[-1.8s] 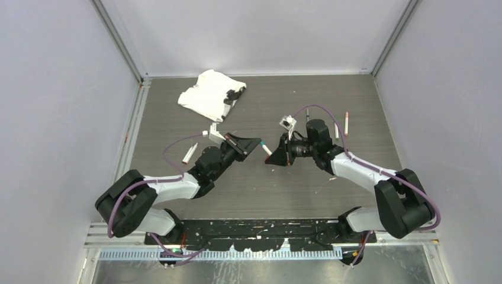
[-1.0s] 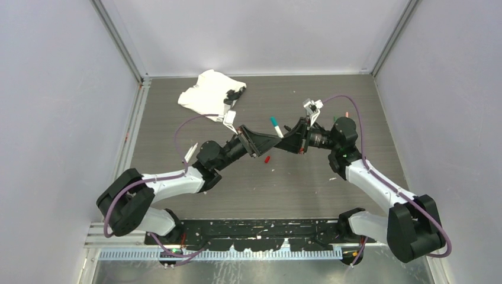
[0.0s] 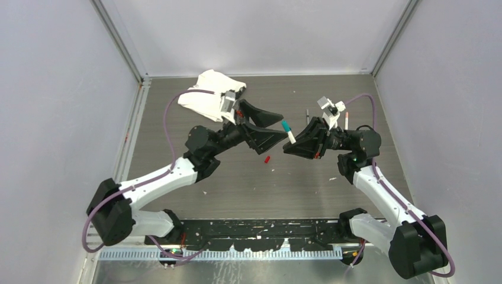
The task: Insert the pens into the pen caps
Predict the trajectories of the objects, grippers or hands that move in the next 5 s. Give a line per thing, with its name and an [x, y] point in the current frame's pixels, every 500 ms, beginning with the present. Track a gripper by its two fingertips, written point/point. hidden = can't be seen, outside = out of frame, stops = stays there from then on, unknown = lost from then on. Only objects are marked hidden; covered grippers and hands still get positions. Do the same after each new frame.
white marker with teal tip: [292, 137] [291, 138] [290, 138] [290, 139] [289, 141] [290, 141] [291, 140] [294, 142] [317, 133] hidden [331, 136]
teal pen cap: [285, 126] [285, 126] [285, 127] [285, 129] [283, 132] [284, 134] [280, 138] [284, 139] [310, 128] hidden [332, 144]
robot's left gripper: [282, 116]/[287, 132] [290, 117]/[292, 127] [291, 119]/[291, 123] [292, 121]/[292, 123] [288, 125]/[289, 126] [285, 129]/[286, 129] [283, 136]/[284, 136] [270, 154]/[276, 157] [249, 169]/[260, 175] [247, 172]/[259, 178] [248, 173]/[259, 180]
robot's right gripper: [284, 148]/[283, 146] [284, 148]/[283, 146] [284, 148]/[283, 146] [284, 149]/[283, 147] [285, 152]/[284, 150] [285, 150]/[285, 149] [287, 146]/[286, 145] [289, 148]/[290, 146] [315, 136]/[318, 135] [328, 133]/[331, 133] [328, 131]/[337, 130]

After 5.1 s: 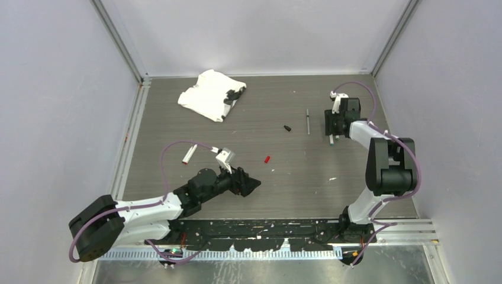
white marker with red tip: [191, 153] [191, 153] hidden hidden [191, 153] [195, 153] [204, 154] [218, 157] [237, 155] [254, 146] [263, 141]
robot's left gripper: [249, 174]/[260, 181] [247, 168]/[262, 176] [222, 151]/[241, 158] [192, 145]/[203, 146] [190, 151]/[197, 151] [191, 154]/[195, 155] [203, 155]/[207, 155] [216, 156]/[217, 156] [242, 165]/[243, 165] [251, 142]/[252, 142] [265, 142]/[266, 142]
robot's right gripper: [326, 131]/[336, 130] [326, 117]/[337, 112] [311, 132]/[320, 123] [309, 135]/[316, 126] [308, 136]/[316, 128] [308, 138]/[315, 129] [308, 138]/[315, 129] [307, 139]/[313, 130] [283, 152]/[287, 146] [269, 154]/[273, 149] [266, 154]/[269, 150]

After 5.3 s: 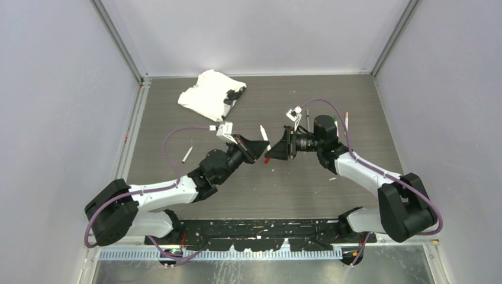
white marker with red tip: [266, 140] [268, 138] [270, 146] [272, 154] [272, 153] [276, 147] [275, 147] [275, 147] [275, 147] [275, 147] [283, 144]
robot's left gripper: [266, 141]/[267, 141] [269, 141]/[271, 141] [251, 136]/[260, 143] [266, 142]/[272, 145] [272, 143]/[273, 144] [274, 140]/[274, 140] [272, 137]/[273, 138] [272, 137]/[273, 138] [273, 138]/[274, 138] [266, 141]/[271, 143] [239, 145]/[254, 150]
robot's right gripper: [265, 154]/[267, 152] [265, 154]/[266, 153] [271, 163]/[271, 161] [273, 167]/[273, 166] [274, 167]/[273, 164] [269, 156]/[269, 151] [269, 157]/[269, 154] [270, 158]/[269, 156] [270, 158]/[270, 156] [271, 157]/[271, 156] [279, 153]/[280, 152]

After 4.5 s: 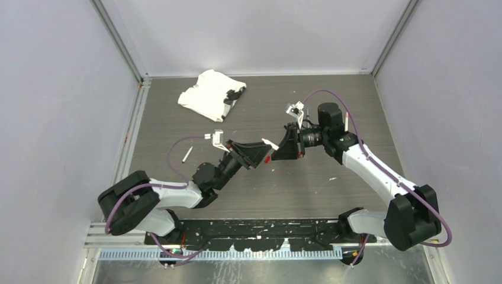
white marker with red tip: [275, 147] [283, 144] [286, 141] stops
red pen cap: [267, 159] [267, 159] [267, 159] hidden hidden [267, 159] hidden [242, 169] stops
robot's left gripper: [264, 142]/[269, 144] [240, 146]/[254, 151] [253, 155]/[268, 160] [257, 157]/[268, 161] [261, 156]/[269, 158] [264, 156]/[267, 158] [262, 157]/[263, 158] [244, 166]/[245, 166] [241, 167]/[244, 168] stops
robot's right gripper: [272, 157]/[271, 156] [280, 153]/[280, 151] [282, 151]/[283, 149] stops

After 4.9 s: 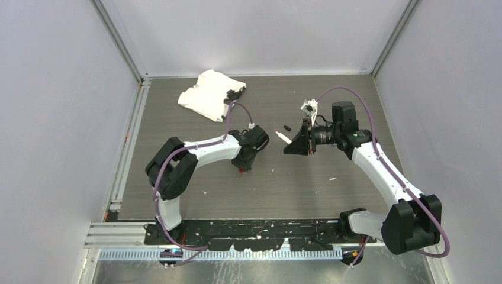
white marker with red tip: [288, 140] [288, 140] [289, 140] [290, 140] [290, 140] [290, 140] [290, 140] [290, 140] [291, 141] [290, 150] [288, 153]
red pen cap: [242, 169] [236, 168] hidden hidden hidden [251, 149] [256, 142] [256, 140] [253, 141] [249, 140] [254, 131]
robot's left gripper: [240, 168]/[244, 169] [240, 167]/[243, 169] [228, 161]/[231, 162] [227, 159]/[230, 158] [236, 157]/[238, 156] [250, 150]/[251, 148] [256, 142]/[256, 140] [256, 140]/[256, 137] [254, 135]/[254, 133] [246, 139]/[247, 141] [256, 138]/[257, 140]
robot's right gripper: [284, 150]/[285, 149] [284, 150]/[285, 149] [285, 149]/[286, 148] [286, 149]/[286, 147] [286, 149]/[286, 148] [286, 150]/[286, 148] [286, 150]/[287, 149] [286, 150]/[287, 149] [287, 150]/[287, 149] [285, 156]/[285, 153] [284, 164]/[284, 161]

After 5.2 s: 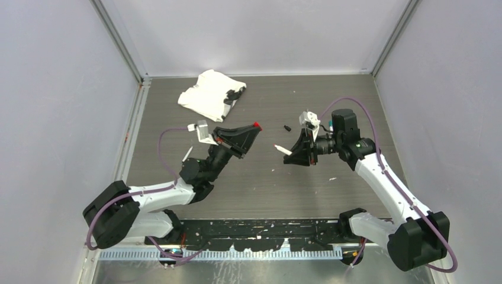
white marker with red tip: [288, 152] [287, 129] [284, 126] [281, 129] stops
red pen cap: [258, 126] [251, 110] [259, 111] [262, 111] [263, 112] [264, 113] [265, 113] [265, 113] [265, 113] [267, 115] [269, 117]
robot's left gripper: [257, 124]/[258, 125] [251, 107]/[251, 107] [260, 110]/[261, 109] [261, 109]/[262, 109] [262, 110]/[262, 110] [264, 111]/[264, 111] [265, 112]/[265, 111] [265, 112]/[265, 112] [265, 112]/[266, 112] [267, 114]/[268, 113] [271, 118]/[271, 117]
robot's right gripper: [284, 160]/[284, 158] [280, 134]/[280, 132] [275, 137]/[276, 136] stops

